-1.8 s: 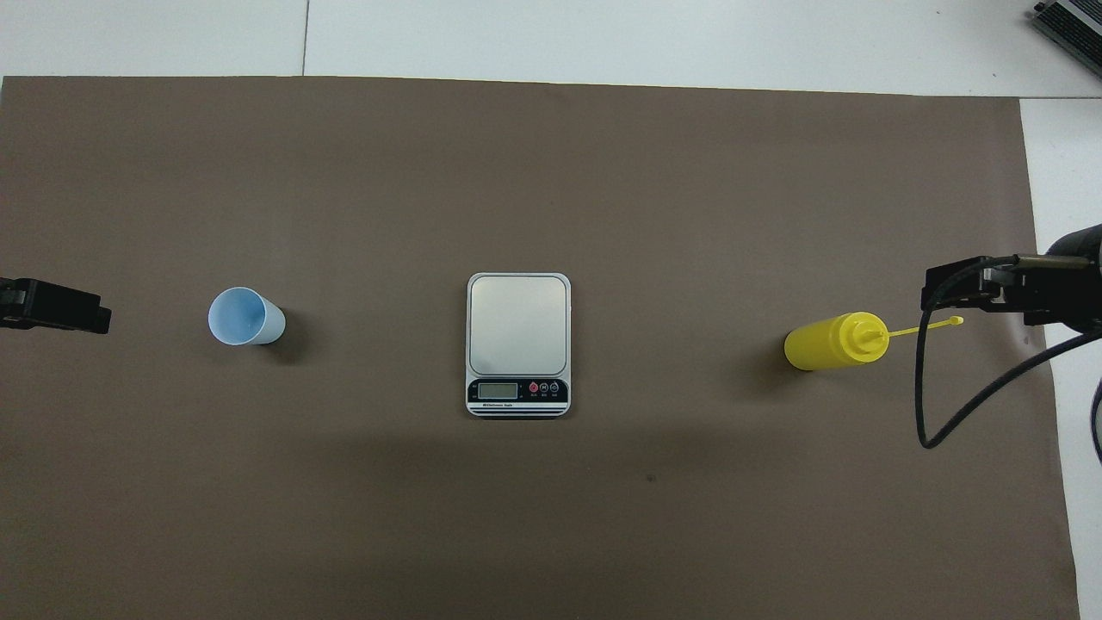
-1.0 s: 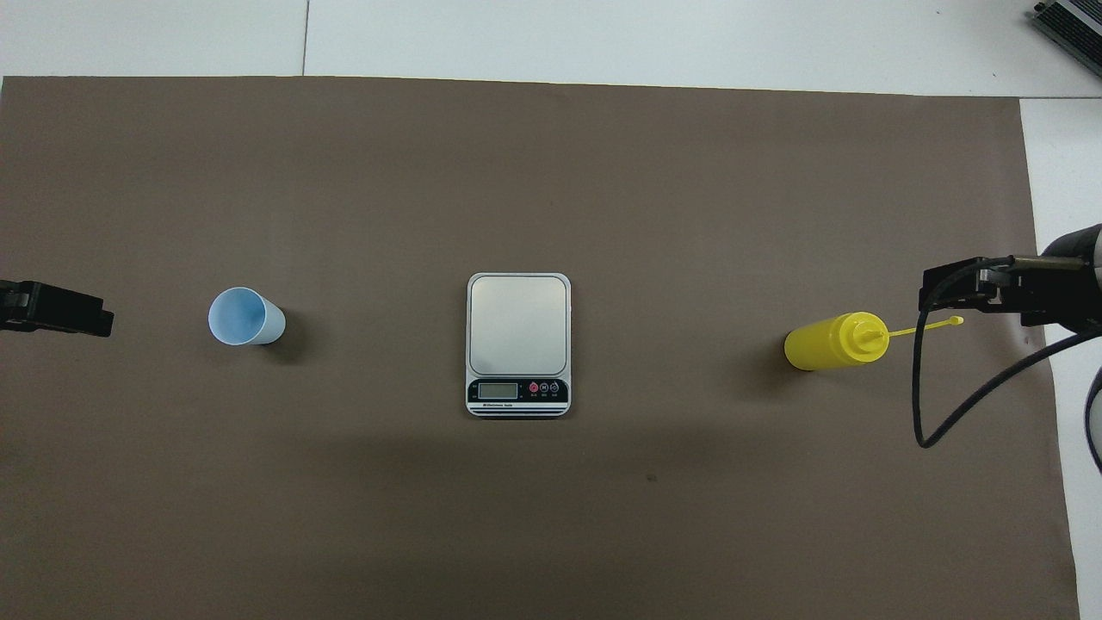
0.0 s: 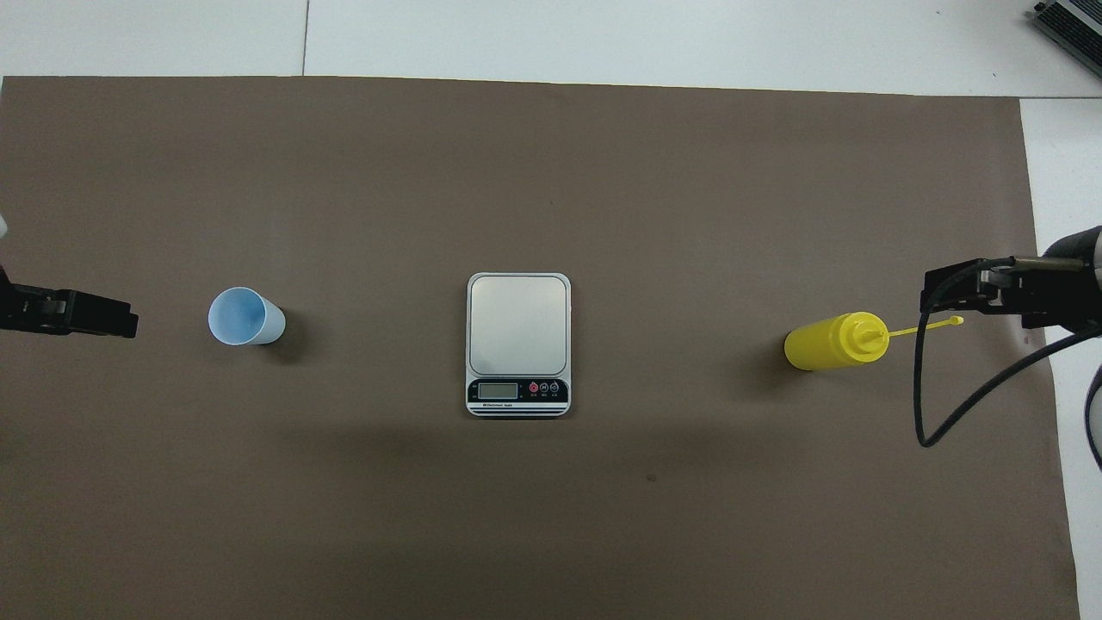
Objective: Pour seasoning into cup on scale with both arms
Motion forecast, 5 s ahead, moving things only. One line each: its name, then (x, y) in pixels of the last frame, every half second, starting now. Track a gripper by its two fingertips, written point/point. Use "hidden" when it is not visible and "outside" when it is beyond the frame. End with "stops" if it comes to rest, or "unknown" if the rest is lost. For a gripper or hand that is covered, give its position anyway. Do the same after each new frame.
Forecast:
light blue cup: (246, 317) (246, 317) (246, 317) (246, 317) (246, 317) (246, 317) (245, 317) (237, 312) (231, 288) (311, 283) (403, 284)
robot's left gripper: (124, 323)/(28, 319) (123, 322)/(30, 322) (166, 293)/(84, 298) (219, 290)/(149, 302) (229, 310)/(164, 326) (233, 314)/(176, 330) (226, 317)/(201, 324) (205, 316)/(204, 316) (195, 292)/(193, 292) (279, 288)/(277, 289) (374, 292)/(372, 292)

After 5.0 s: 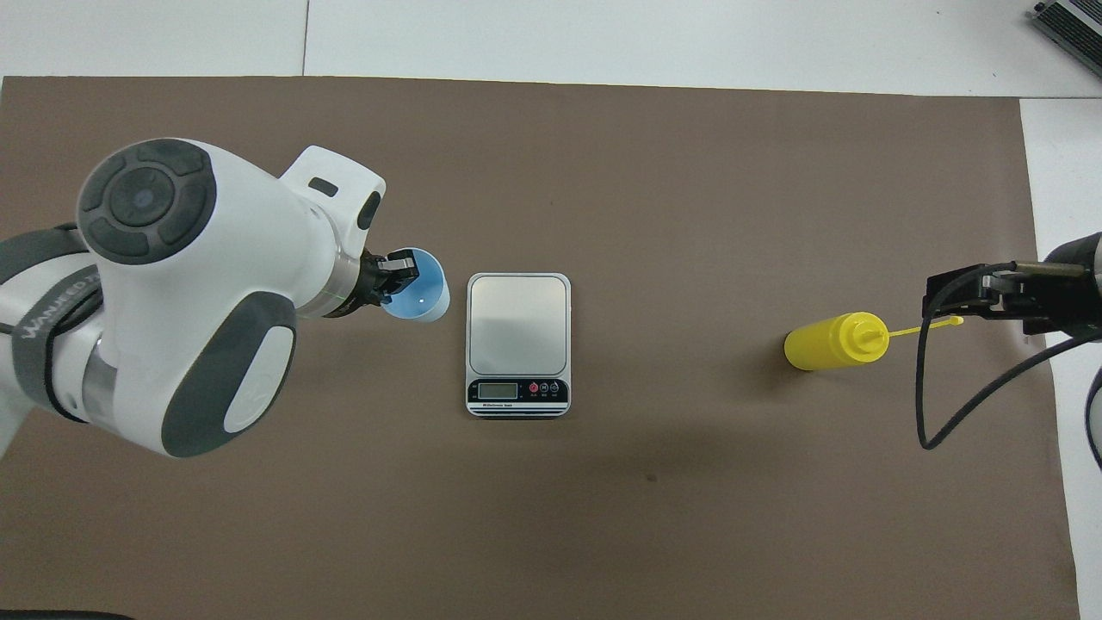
light blue cup: (411, 284) (473, 289) (502, 308) (510, 319) (518, 328) stops
robot's left gripper: (383, 291)/(382, 291) (454, 289)/(452, 290) (473, 308)/(471, 308) (485, 319)/(483, 319) (487, 326)/(485, 326) (494, 332)/(492, 332) (493, 331)/(487, 332) (497, 312)/(434, 322) (407, 270)/(334, 282) (301, 266)/(216, 278) (217, 277)/(121, 288)
robot's right gripper: (1028, 321)/(932, 307) (1032, 323)/(936, 308) (1030, 326)/(934, 311) (1032, 325)/(937, 309) (1045, 326)/(950, 308) (1040, 317)/(946, 300) (1036, 309)/(945, 303) (1065, 308)/(973, 310) (1040, 305)/(957, 315) (1029, 327)/(964, 353) (1005, 331)/(953, 360)

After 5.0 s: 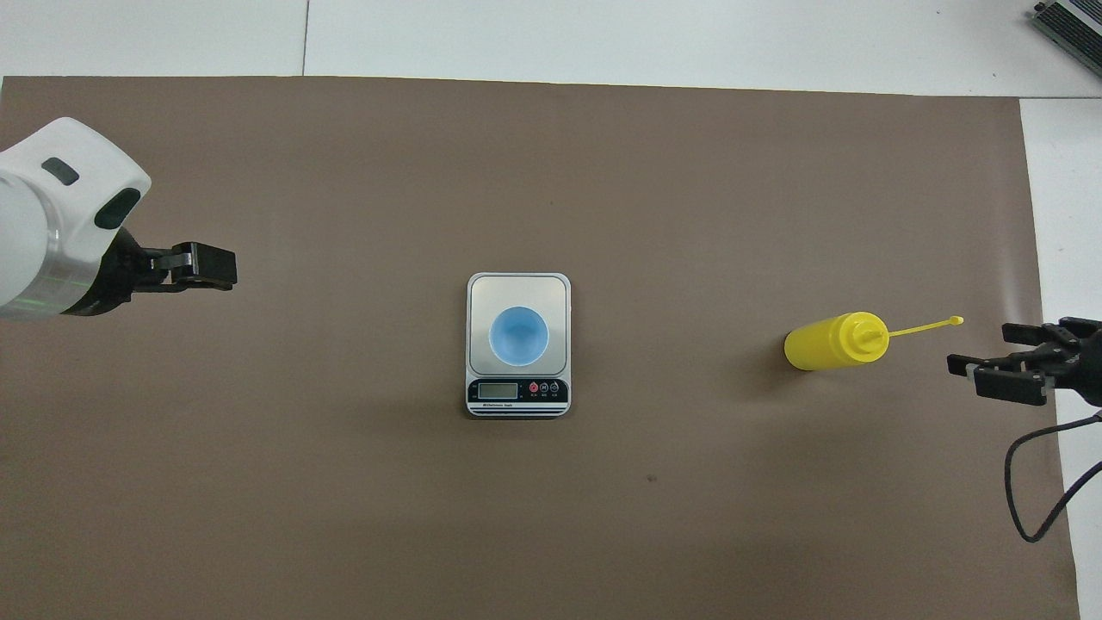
yellow squeeze bottle: (837, 341) (837, 341) (837, 341) (837, 341) (837, 341) (837, 341) (834, 339) (832, 335) (815, 309) (780, 270) (727, 250)
robot's left gripper: (221, 277)/(126, 289) (122, 284)/(22, 288) (120, 292)/(20, 293) (119, 308)/(14, 307) (125, 318)/(21, 316) (119, 318)/(15, 317) (124, 319)/(20, 318) (111, 318)/(7, 318) (110, 313)/(7, 314) (140, 305)/(44, 305) (130, 304)/(31, 304)
robot's right gripper: (1008, 330)/(954, 360) (988, 332)/(942, 367) (970, 332)/(931, 371) (943, 331)/(908, 374) (892, 326)/(861, 375) (849, 317)/(820, 369) (828, 315)/(796, 363) (811, 316)/(790, 348) (808, 289)/(789, 318) (761, 248)/(741, 279) (712, 234)/(690, 267)

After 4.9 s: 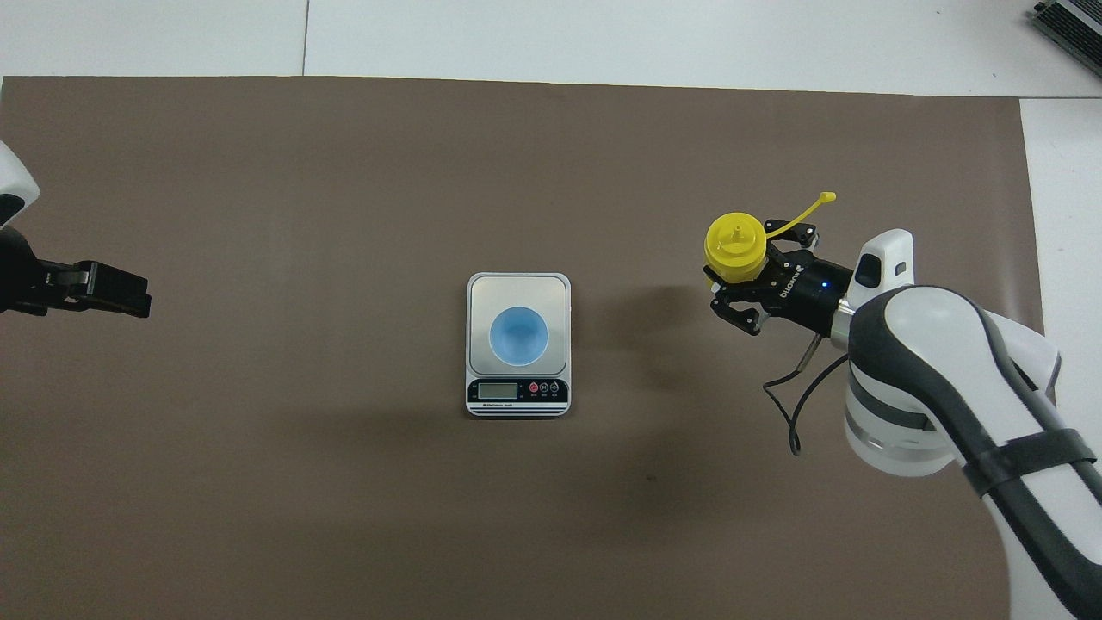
yellow squeeze bottle: (737, 248) (688, 255) (638, 263) (620, 268) (645, 266) (639, 269) (631, 276) (617, 287) (620, 281) (627, 276) (638, 275)
robot's right gripper: (722, 236)/(701, 268) (664, 244)/(644, 278) (647, 243)/(633, 280) (636, 245)/(629, 284) (651, 234)/(654, 272) (637, 239)/(647, 275) (635, 235)/(654, 268) (609, 253)/(634, 283) (612, 247)/(636, 277) (615, 244)/(639, 274) (640, 237)/(658, 271)

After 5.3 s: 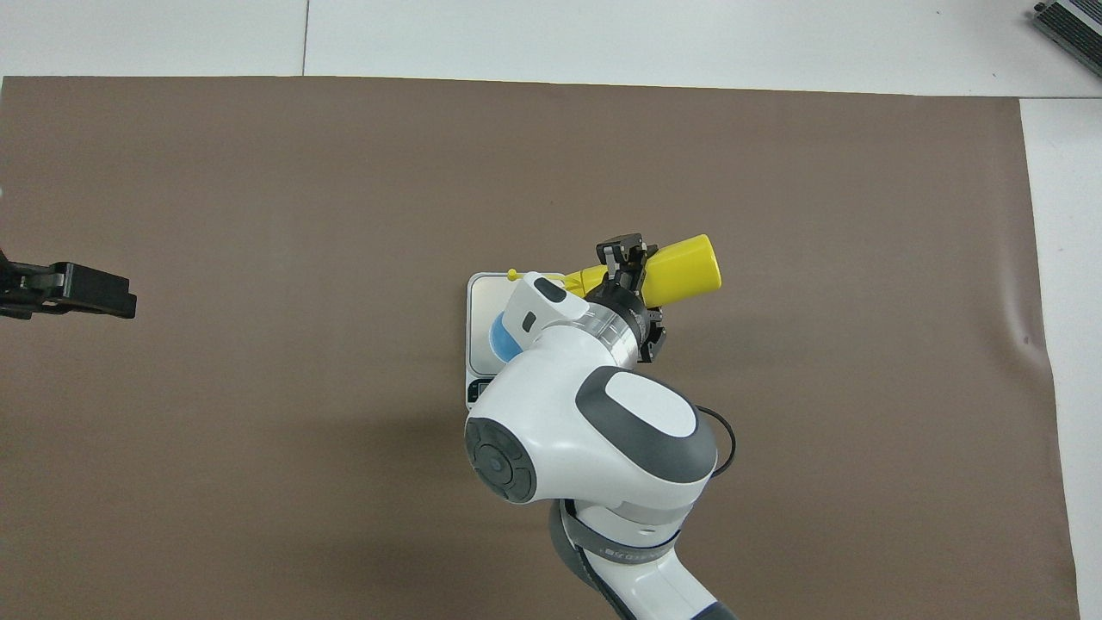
yellow squeeze bottle: (642, 279) (670, 286) (697, 269) (769, 276) (849, 280) (881, 305) (878, 320) (869, 317) (852, 322) (833, 328) (824, 329)
robot's right gripper: (650, 246)/(660, 284) (684, 255)/(679, 297) (730, 252)/(709, 292) (777, 267)/(752, 303) (845, 269)/(823, 300) (857, 295)/(842, 327) (851, 305)/(837, 337) (845, 300)/(829, 332) (830, 303)/(813, 333) (812, 309)/(794, 338) (809, 304)/(786, 340)

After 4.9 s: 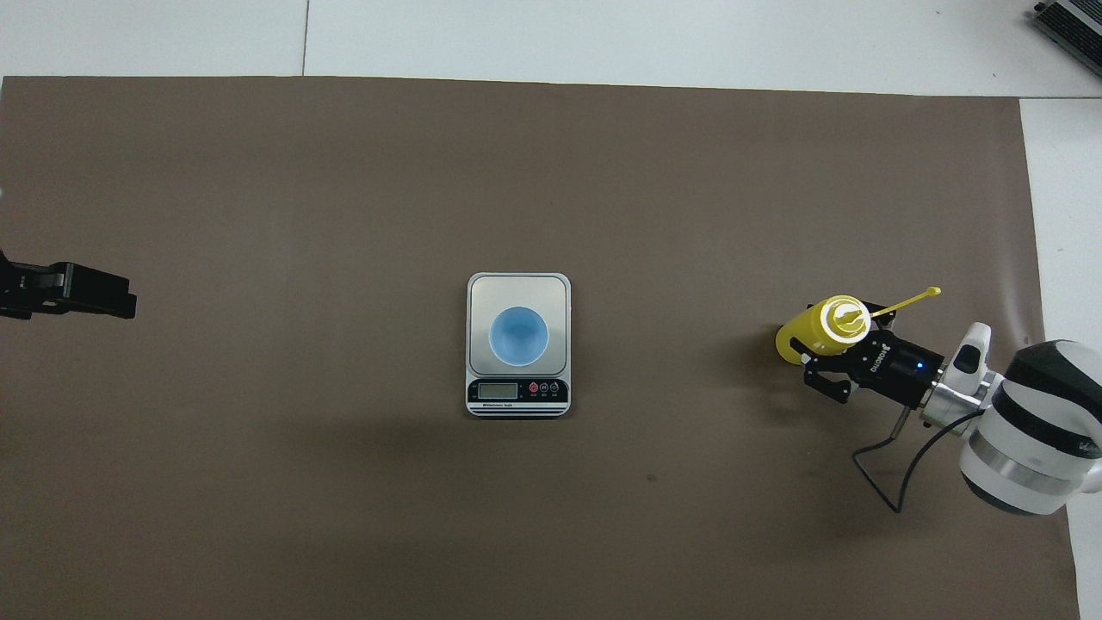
robot's right gripper: (805, 307)/(786, 338) (829, 289)/(795, 341) (841, 308)/(808, 361) (886, 333)/(863, 393) (965, 315)/(952, 383) (1044, 301)/(1014, 374) (1041, 305)/(974, 342) (1083, 274)/(986, 299) (1070, 289)/(961, 308) (1085, 308)/(974, 325) (1030, 330)/(927, 329)

